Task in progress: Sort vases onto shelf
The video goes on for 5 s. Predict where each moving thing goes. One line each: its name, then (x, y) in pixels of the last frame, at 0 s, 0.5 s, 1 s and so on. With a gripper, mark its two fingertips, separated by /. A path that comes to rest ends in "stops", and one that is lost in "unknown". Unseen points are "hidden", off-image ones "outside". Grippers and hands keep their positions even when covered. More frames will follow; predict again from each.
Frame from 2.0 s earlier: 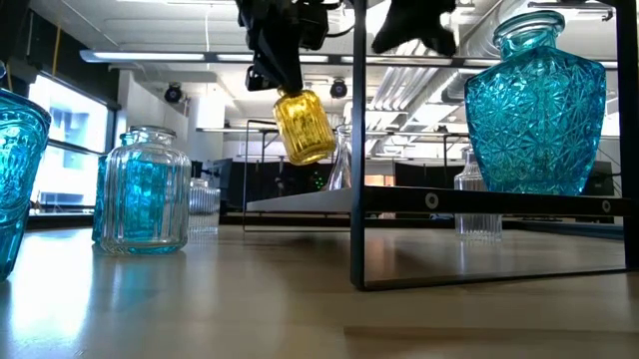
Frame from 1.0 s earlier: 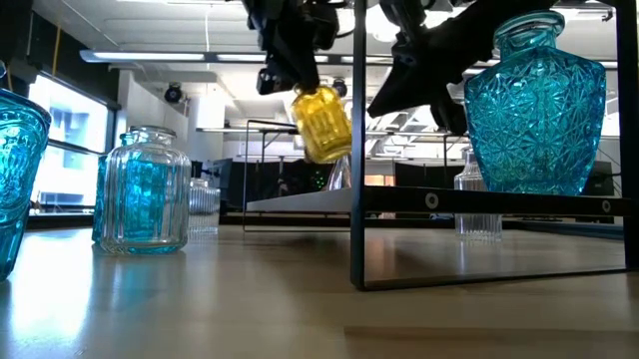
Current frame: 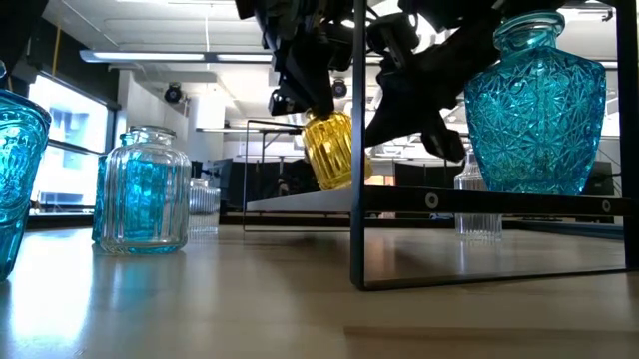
yellow ribbed glass vase: (335, 149) (335, 148) (335, 147) (335, 147) (335, 147) (325, 153) (320, 156) stops
robot's left gripper: (327, 114)/(328, 110) (328, 113)/(330, 109) (332, 111)/(337, 100) (332, 109)/(338, 93) (332, 109)/(338, 93) (320, 120)/(327, 107) (326, 111)/(333, 96) (316, 96)/(321, 79) (305, 36)/(307, 27) (295, 55)/(296, 51) (282, 20)/(282, 19)
robot's right gripper: (363, 146)/(363, 146) (363, 148)/(363, 148) (363, 148)/(363, 148) (363, 148)/(363, 148) (363, 147)/(363, 147) (363, 147)/(363, 147) (362, 148)/(362, 148) (361, 148)/(361, 148) (358, 144)/(358, 144) (377, 89)/(377, 89) (403, 23)/(403, 23)

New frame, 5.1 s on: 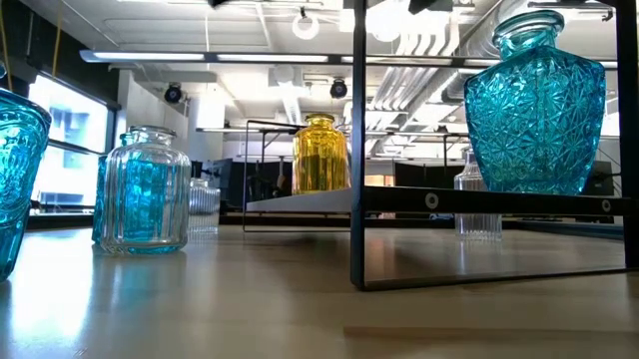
robot's left gripper: outside outside (239, 37)/(240, 36) (263, 81)/(263, 80) (289, 121)/(289, 121) (298, 128)/(298, 128) (303, 124)/(303, 123) (288, 137)/(288, 137) (313, 160)/(313, 160) (320, 158)/(320, 157) (315, 163)/(315, 162)
robot's right gripper: (409, 15)/(409, 15) outside outside (421, 3)/(421, 3) outside outside outside outside outside stops

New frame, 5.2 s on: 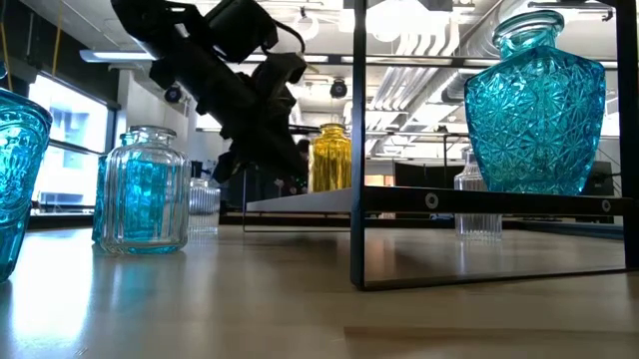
yellow ribbed glass vase: (332, 162) (343, 163) (352, 165) (353, 165) (353, 165) (355, 165) (361, 166) stops
robot's left gripper: (305, 174)/(306, 173) (318, 163)/(318, 163) (333, 142)/(333, 142) (329, 145)/(329, 145) (329, 146)/(330, 146) (343, 171)/(343, 171) (353, 156)/(353, 156) (350, 160)/(350, 160) (349, 161)/(349, 161) (361, 90)/(361, 90) outside

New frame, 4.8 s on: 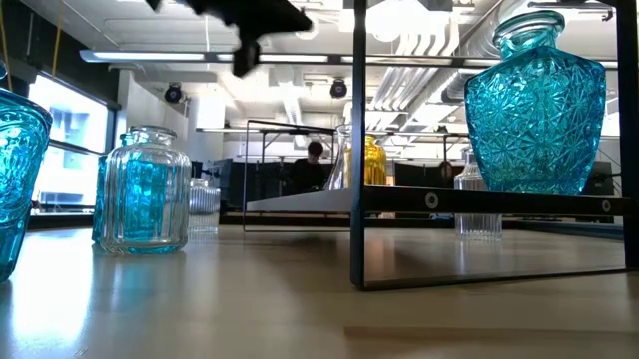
robot's left gripper: (308, 24)/(308, 24) outside (131, 45)/(130, 41) (120, 76)/(110, 47) (167, 120)/(164, 110) (198, 147)/(202, 138) (197, 167)/(194, 165) (196, 169)/(192, 166) (209, 185)/(205, 183) (209, 191)/(207, 189) (204, 192)/(203, 192)

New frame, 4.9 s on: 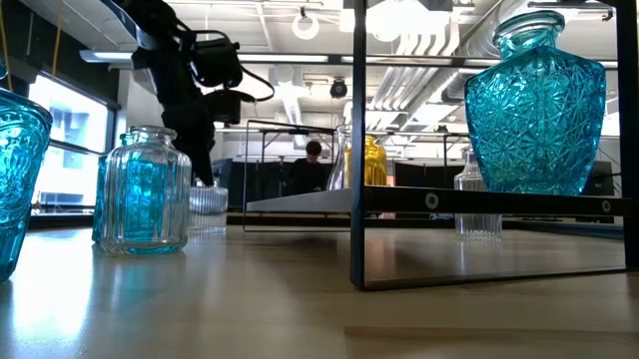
short clear ribbed glass vase: (208, 204) (187, 203) (181, 194) (194, 179) (240, 152) (277, 158) (283, 165) (289, 171) stops
robot's left gripper: (204, 192)/(204, 191) (189, 182)/(189, 182) (183, 168)/(183, 168) (205, 142)/(205, 141) (242, 131)/(242, 130) (277, 141)/(277, 140) (289, 142)/(290, 141) (290, 142)/(291, 139) (282, 133)/(284, 128) (265, 125)/(265, 124) (246, 148)/(246, 148)

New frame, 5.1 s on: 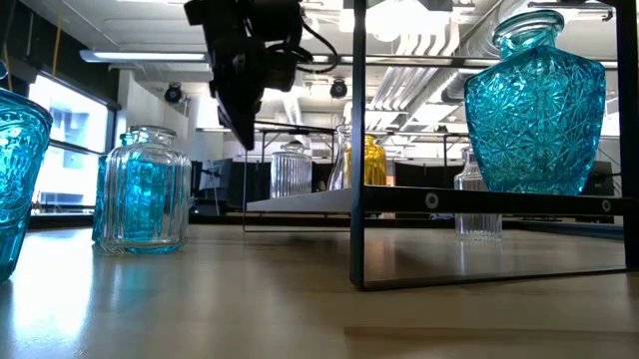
short clear ribbed glass vase: (291, 173) (291, 173) (291, 173) (296, 173) (305, 173) (313, 174) (318, 175) stops
robot's left gripper: (252, 148)/(252, 148) (270, 153)/(270, 153) (268, 170)/(268, 170) (279, 167)/(279, 167) (292, 162)/(292, 162) (303, 157)/(303, 157) (313, 167)/(313, 167) (311, 171)/(311, 171) (314, 169)/(314, 169) (304, 161)/(304, 161) (268, 51)/(268, 51)

